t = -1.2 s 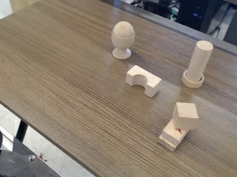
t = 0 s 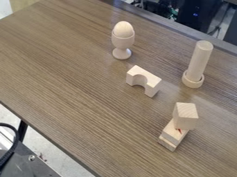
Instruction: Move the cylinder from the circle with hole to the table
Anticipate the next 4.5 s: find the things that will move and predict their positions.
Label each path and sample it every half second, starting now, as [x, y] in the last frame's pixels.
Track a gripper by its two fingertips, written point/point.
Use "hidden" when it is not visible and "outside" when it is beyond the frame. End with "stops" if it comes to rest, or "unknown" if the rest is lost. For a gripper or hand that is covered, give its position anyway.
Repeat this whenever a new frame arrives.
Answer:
wooden cylinder: [199, 62] [199, 62] [199, 62] [199, 62] [197, 61] [188, 28] [176, 12] [169, 19] [167, 28] [165, 33]
wooden ring: [193, 79] [193, 79] [193, 79] [193, 79] [193, 79] [188, 75] stops
black robot gripper: [174, 9]/[201, 18] [177, 31]/[202, 44] [186, 39]/[210, 53] [186, 44]/[208, 58] [189, 49]/[204, 59] [182, 15]/[195, 23] [170, 3]/[182, 6] [164, 10]/[175, 16] [159, 18]/[172, 27] [154, 23]/[170, 33]

